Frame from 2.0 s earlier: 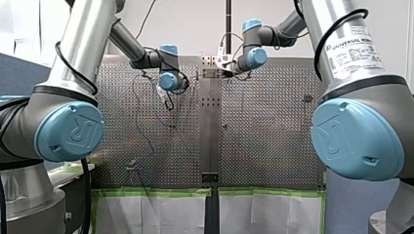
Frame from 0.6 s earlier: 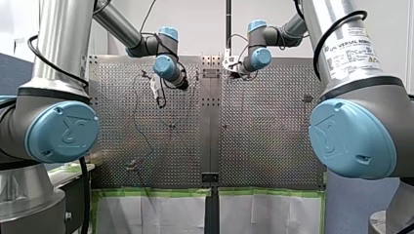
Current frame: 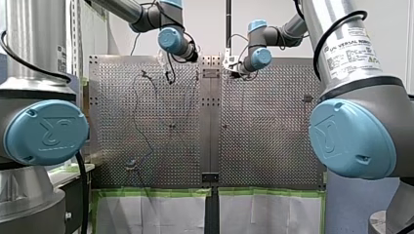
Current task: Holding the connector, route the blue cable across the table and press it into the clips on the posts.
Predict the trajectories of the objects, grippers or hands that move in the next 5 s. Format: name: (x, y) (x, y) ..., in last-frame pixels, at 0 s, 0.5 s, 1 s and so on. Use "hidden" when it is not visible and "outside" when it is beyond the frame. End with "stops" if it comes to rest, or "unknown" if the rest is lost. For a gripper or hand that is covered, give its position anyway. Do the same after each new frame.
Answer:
robot's left gripper: (195, 54) (207, 55) (211, 62) (213, 73) (209, 74) (209, 80) (213, 80) (213, 81) (210, 91) (210, 100) (211, 116)
robot's right gripper: (232, 74) (232, 74) (232, 74) (233, 74) (233, 74) (232, 74) (232, 73) (231, 74) (229, 82) (232, 92) (233, 101)

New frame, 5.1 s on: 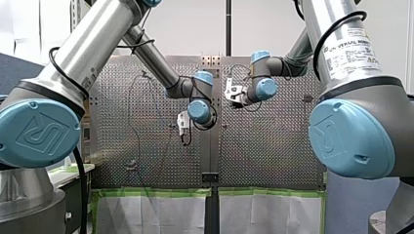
robot's left gripper: (210, 120) (212, 122) (214, 129) (214, 126) (218, 131) (214, 126) (214, 133) (215, 132) (218, 125) (215, 127) (214, 123)
robot's right gripper: (234, 103) (237, 112) (240, 130) (244, 125) (248, 129) (249, 127) (248, 128) (247, 128) (247, 125) (252, 123) (256, 122)

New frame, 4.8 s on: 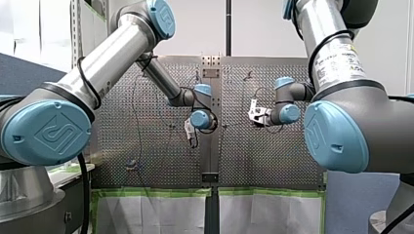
robot's left gripper: (215, 122) (214, 126) (220, 120) (229, 116) (246, 117) (243, 116) (244, 125) (246, 117) (246, 121) stops
robot's right gripper: (255, 122) (259, 121) (264, 120) (267, 115) (268, 114) (271, 114) (271, 114) (270, 114) stops

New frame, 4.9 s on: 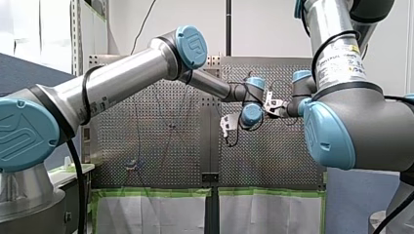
blue cable with connector: (179, 120) (180, 118) (181, 116) (182, 114) (183, 113) stops
robot's left gripper: (246, 123) (248, 110) (250, 100) (253, 96) (250, 90) (246, 81) (236, 81) (236, 81) (236, 85) (238, 87) (243, 81)
robot's right gripper: (268, 113) (267, 102) (267, 93) (267, 84) (268, 75) (269, 65) (268, 66) (270, 67) stops

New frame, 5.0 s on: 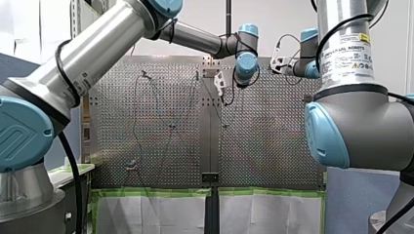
robot's left gripper: (243, 81) (242, 68) (238, 56) (227, 44) (214, 34) (210, 29) (214, 47) (215, 56) (201, 79) (191, 104) (184, 116)

